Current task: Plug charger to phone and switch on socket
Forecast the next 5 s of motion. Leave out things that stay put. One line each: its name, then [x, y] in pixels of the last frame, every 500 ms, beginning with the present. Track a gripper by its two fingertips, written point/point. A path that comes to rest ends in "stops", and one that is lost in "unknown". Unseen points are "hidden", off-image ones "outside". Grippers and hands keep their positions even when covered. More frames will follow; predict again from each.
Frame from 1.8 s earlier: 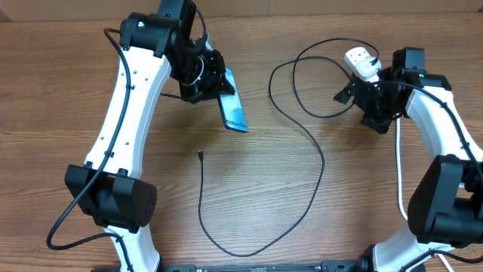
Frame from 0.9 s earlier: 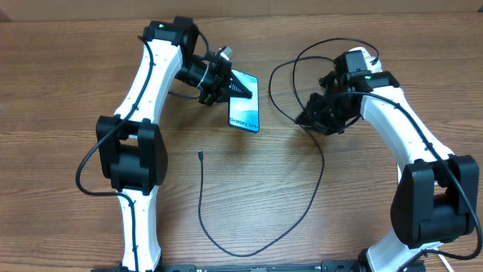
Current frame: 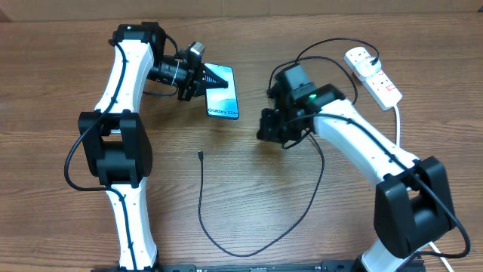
Galaxy smartphone with blue screen: [221, 91] [205, 88] [183, 88] [179, 88] [161, 87] stops
black charger cable plug: [201, 156] [201, 156] hidden hidden hidden hidden hidden [219, 138] [219, 138] [219, 138] hidden
robot's left gripper: [226, 86]/[226, 86] [207, 82]/[207, 81] [186, 83]/[186, 83] [185, 84]/[185, 84] [163, 82]/[163, 82] stops
robot's right gripper: [259, 137]/[259, 137] [230, 150]/[234, 150] [206, 155]/[217, 154] [202, 167]/[208, 166] [202, 167]/[206, 166] [195, 167]/[217, 162] [219, 146]/[239, 143] [222, 141]/[242, 139] [224, 150]/[230, 150] [227, 173]/[234, 172] [216, 142]/[238, 139]

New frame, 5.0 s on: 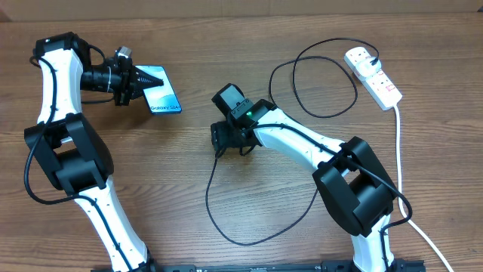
Galaxy smartphone with blue screen: [159, 90] [159, 90] [140, 90] [142, 90] [142, 90] [150, 89] stops
robot's left gripper: [161, 85]/[161, 85] [161, 85]/[161, 85] [143, 85]/[143, 85] [144, 85]/[144, 85] [144, 85]/[144, 85] [154, 84]/[154, 84] stops
robot's right gripper: [216, 142]/[238, 139] [207, 144]/[241, 143] [214, 140]/[226, 140] [221, 147]/[221, 147] [225, 146]/[225, 146] [220, 151]/[220, 151] [224, 145]/[232, 145] [218, 143]/[228, 142] [220, 142]/[225, 142] [219, 148]/[220, 148] [223, 150]/[223, 150]

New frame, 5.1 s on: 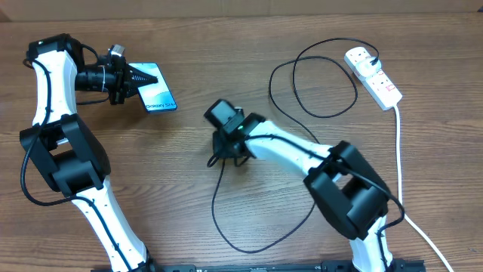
Galaxy smartphone with blue screen: [153, 88] [164, 80] [174, 73] [187, 72] [190, 73] [192, 74] [196, 77] stops
black charger cable plug: hidden hidden [206, 135] [205, 133] [203, 127] [202, 125] [202, 124] [202, 124] [202, 123] [202, 121] [202, 117]
robot's left gripper: [156, 82]/[156, 82] [158, 71]/[158, 71] [177, 64]/[177, 64] [195, 64]/[195, 64] [195, 65]/[195, 65] [195, 66]/[195, 65] [200, 69]/[200, 69] stops
robot's right gripper: [226, 149]/[226, 149] [211, 139]/[211, 139] [209, 139]/[209, 139] [208, 137]/[208, 137] [205, 130]/[205, 130] [205, 129]/[205, 129] [205, 128]/[205, 128] [205, 128]/[205, 128] [205, 127]/[205, 127] [205, 125]/[205, 125] [203, 121]/[203, 121]

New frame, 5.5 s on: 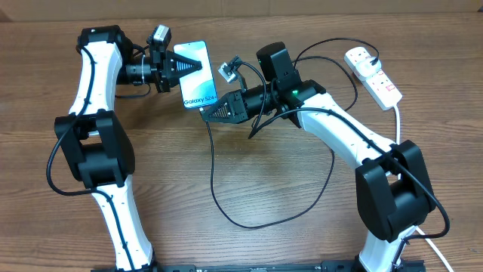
robot's right gripper: [206, 117]/[206, 117] [205, 118]/[205, 118] [209, 114]/[209, 114] [209, 113]/[209, 113] [207, 112]/[207, 112] [206, 111]/[206, 111] [206, 112]/[206, 112] [205, 111]/[205, 111] [205, 112]/[205, 112] [207, 110]/[207, 110] [205, 105]/[209, 107]

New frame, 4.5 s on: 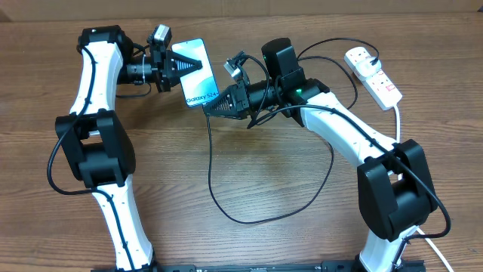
Galaxy smartphone with blue screen: [195, 73] [197, 73] [199, 74] [198, 73] [200, 77] stops
robot's left gripper: [202, 67]/[202, 67] [206, 71]/[206, 71] [212, 73]/[212, 72] [204, 68]/[204, 68] [205, 72]/[205, 72] [210, 72]/[210, 72] stops
robot's right gripper: [207, 110]/[207, 110] [204, 102]/[210, 106] [215, 102]/[226, 111] [238, 114]/[246, 118] [236, 118]/[241, 120] [220, 117]/[222, 119] [219, 113]/[221, 115] [218, 113]/[220, 114] [215, 115]/[215, 115] stops

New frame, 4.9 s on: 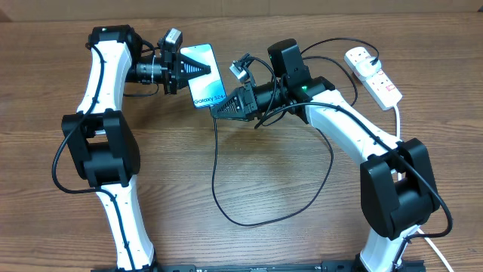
Galaxy smartphone with blue screen: [203, 76] [202, 76] [203, 82] [205, 88] [214, 97] [218, 116] [218, 119] [218, 120] stops
black charger cable plug: [212, 111] [211, 111] [209, 119] [208, 126] [214, 133] [220, 148] [220, 151] stops
robot's left gripper: [210, 71]/[210, 71] [209, 71]/[209, 71] [217, 77]/[217, 77] [210, 85]/[210, 85] [218, 96]/[218, 96] [220, 114]/[220, 113] [219, 118]/[220, 118] [216, 120]/[223, 118] [214, 121]/[228, 116] [211, 123]/[229, 117] [209, 125]/[226, 119]
robot's right gripper: [214, 114]/[214, 114] [213, 113]/[214, 113] [208, 106]/[219, 112] [224, 108]/[245, 114] [237, 115]/[265, 120] [250, 115]/[280, 119] stops

